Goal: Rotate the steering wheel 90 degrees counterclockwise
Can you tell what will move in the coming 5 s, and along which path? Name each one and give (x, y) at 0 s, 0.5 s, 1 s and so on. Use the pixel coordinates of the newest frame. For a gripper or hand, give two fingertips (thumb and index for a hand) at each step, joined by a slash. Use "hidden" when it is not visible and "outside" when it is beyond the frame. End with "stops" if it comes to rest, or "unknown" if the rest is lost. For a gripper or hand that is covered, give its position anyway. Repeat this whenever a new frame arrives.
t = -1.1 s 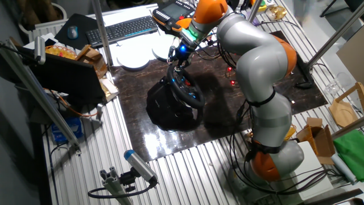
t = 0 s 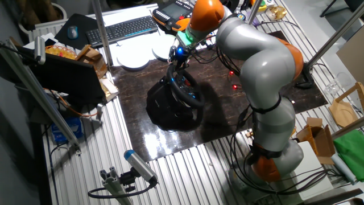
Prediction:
gripper: (170, 66)/(173, 70) (170, 66)/(173, 70) (167, 66)/(170, 70) (166, 66)/(169, 71) (166, 67)/(169, 71) (166, 67)/(170, 71) (168, 65)/(172, 69) (169, 65)/(172, 69) (168, 65)/(172, 69) (167, 61)/(175, 71) (172, 55)/(182, 66)

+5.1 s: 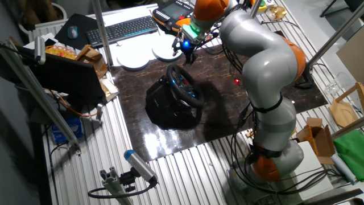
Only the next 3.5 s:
human hand: outside outside (121, 8)/(127, 10) (122, 13)/(127, 15) (123, 17)/(129, 18) (129, 21)/(135, 22) (134, 23)/(139, 24) (135, 23)/(141, 23)
gripper: (174, 55)/(183, 65) (185, 57)/(190, 61) (193, 60)/(193, 60) (198, 62)/(198, 62) (200, 63)/(200, 63) stops

